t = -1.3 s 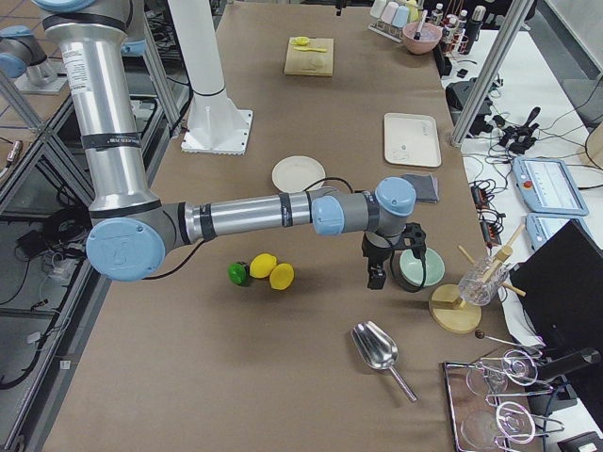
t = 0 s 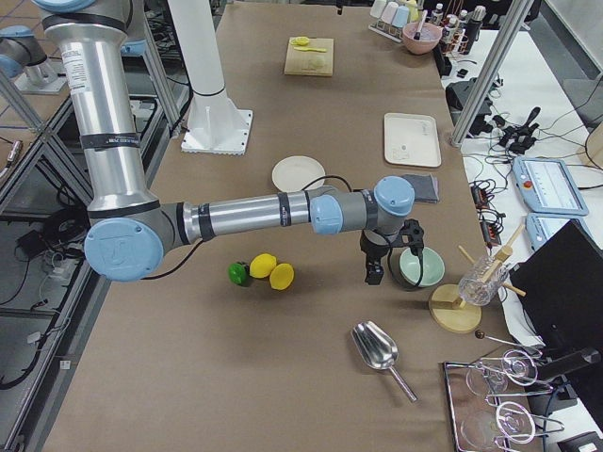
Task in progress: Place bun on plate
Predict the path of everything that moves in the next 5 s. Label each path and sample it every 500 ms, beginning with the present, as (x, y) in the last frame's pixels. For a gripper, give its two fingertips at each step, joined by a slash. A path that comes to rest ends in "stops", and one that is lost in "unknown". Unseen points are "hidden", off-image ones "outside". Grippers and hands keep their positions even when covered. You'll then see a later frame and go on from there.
right gripper: (373, 284)/(373, 277) (372, 284)/(372, 277) (371, 284)/(371, 276) (369, 283)/(369, 276) (364, 264)/(364, 257) (353, 236)/(354, 229) (335, 217)/(336, 211) (324, 207)/(325, 201) (317, 203)/(319, 198) (311, 200)/(312, 194) (312, 188)/(313, 182)

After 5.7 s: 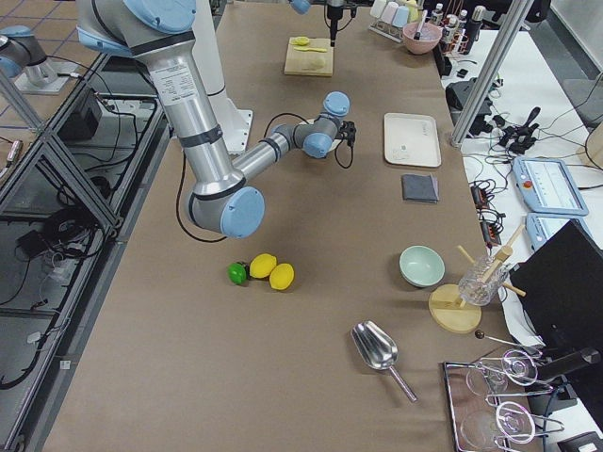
small pale bun: (318, 63) (318, 63) (318, 63) (320, 63) (322, 63) (321, 83) (317, 102) (312, 116) (307, 129) stops
left gripper: (333, 46)/(333, 42) (323, 63)/(323, 58) (319, 66)/(319, 61) (320, 66)/(320, 61) (322, 66)/(322, 61) (321, 86)/(321, 81) (317, 104)/(317, 99) (311, 119)/(311, 114) (309, 128)/(309, 123) (323, 105)/(323, 100) (333, 78)/(333, 74)
right gripper: (323, 156)/(324, 152) (321, 152)/(322, 147) (318, 149)/(319, 145) (322, 152)/(323, 147) (328, 157)/(329, 152) (341, 182)/(342, 177) (346, 201)/(347, 195) (346, 214)/(347, 208) (347, 226)/(349, 220) (355, 235)/(356, 229) (363, 249)/(364, 243)

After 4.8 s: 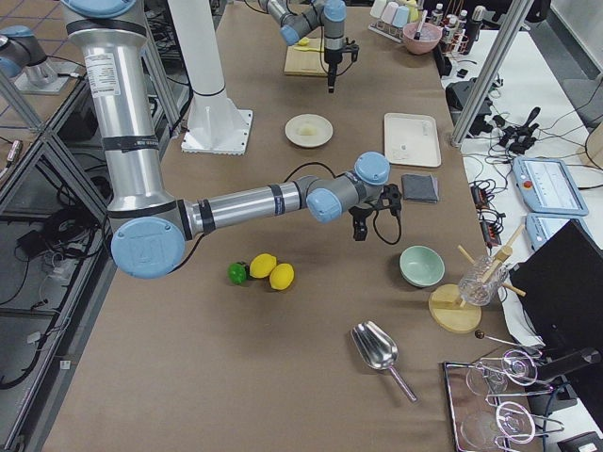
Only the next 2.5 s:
left gripper: (331, 93)/(331, 89) (335, 62)/(335, 58) (340, 31)/(340, 27) (342, 15)/(342, 11) stops
right gripper: (359, 240)/(360, 234) (366, 259)/(368, 253) (374, 278)/(376, 272) (378, 288)/(381, 282) stops

